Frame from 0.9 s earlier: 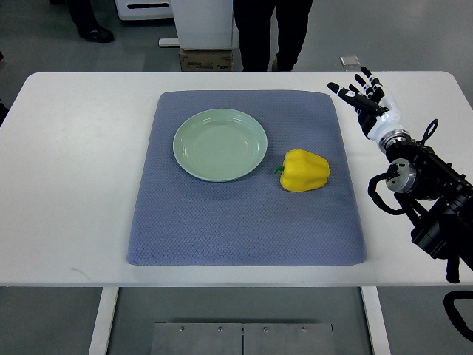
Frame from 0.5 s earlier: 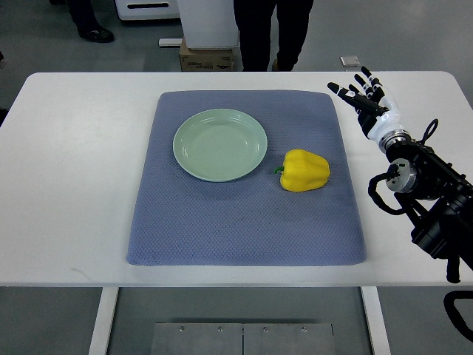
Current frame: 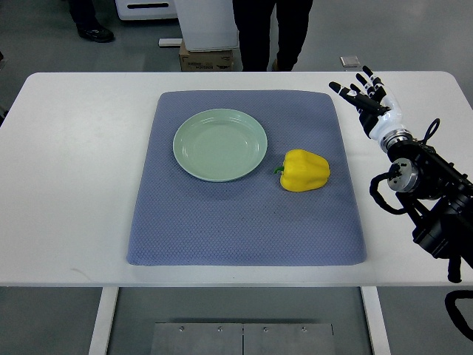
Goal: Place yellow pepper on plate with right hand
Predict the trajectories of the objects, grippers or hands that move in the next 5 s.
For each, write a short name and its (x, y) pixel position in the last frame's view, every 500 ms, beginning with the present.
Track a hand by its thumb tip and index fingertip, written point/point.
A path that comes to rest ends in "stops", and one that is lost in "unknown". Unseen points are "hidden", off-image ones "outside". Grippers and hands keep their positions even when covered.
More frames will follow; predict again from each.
five-fingered robot hand: (330, 84)/(357, 75) (330, 84)/(357, 75) (334, 83)/(361, 73) (329, 85)/(355, 71) (320, 95)/(342, 71) (305, 130)/(314, 79) (296, 163)/(291, 97) (297, 185)/(281, 120) (299, 191)/(282, 133) (295, 188)/(281, 142) (292, 185)/(280, 148)

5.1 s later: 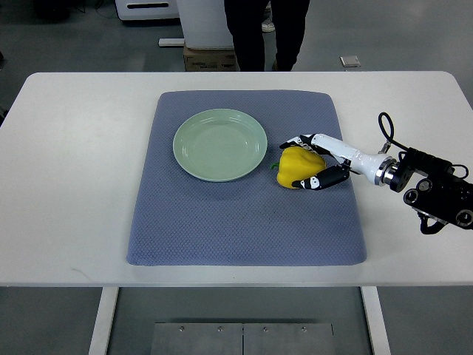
yellow bell pepper: (300, 167) (290, 138) (253, 127) (226, 132) (225, 134) (233, 139) (238, 144) (241, 146) stops
five-fingered robot hand: (292, 184)/(279, 147) (281, 156)/(269, 117) (244, 144)/(233, 105) (216, 149)/(205, 111) (215, 151)/(205, 113) (223, 157)/(215, 116) (230, 163)/(221, 112) (232, 168)/(225, 108) (248, 147)/(248, 87) (281, 113)/(301, 67) (314, 87)/(343, 68)

